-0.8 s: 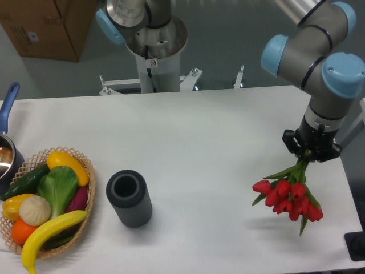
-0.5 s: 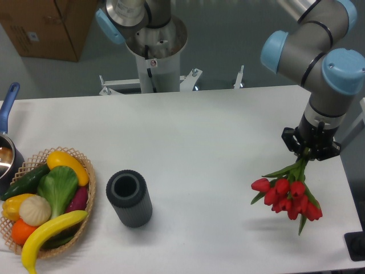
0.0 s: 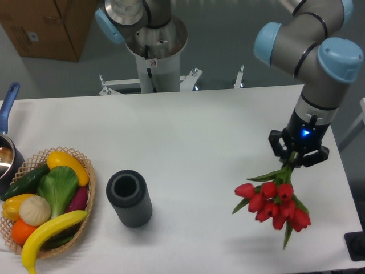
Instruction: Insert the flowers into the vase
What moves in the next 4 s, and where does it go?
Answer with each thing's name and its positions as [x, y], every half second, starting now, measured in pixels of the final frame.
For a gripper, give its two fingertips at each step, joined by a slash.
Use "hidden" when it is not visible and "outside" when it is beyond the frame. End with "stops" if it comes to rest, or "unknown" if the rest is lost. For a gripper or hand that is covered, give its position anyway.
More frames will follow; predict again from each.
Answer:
red tulip bouquet: [275, 201] [237, 195] [185, 168] [132, 148] [106, 153] [98, 162] [111, 182] [108, 190] [108, 190]
gripper: [287, 169]/[287, 169] [250, 191]/[250, 191] [185, 169]/[185, 169] [136, 165]/[136, 165] [114, 168]/[114, 168] [112, 178]/[110, 173] [129, 196]/[117, 175] [157, 196]/[136, 167] [246, 166]/[213, 148]

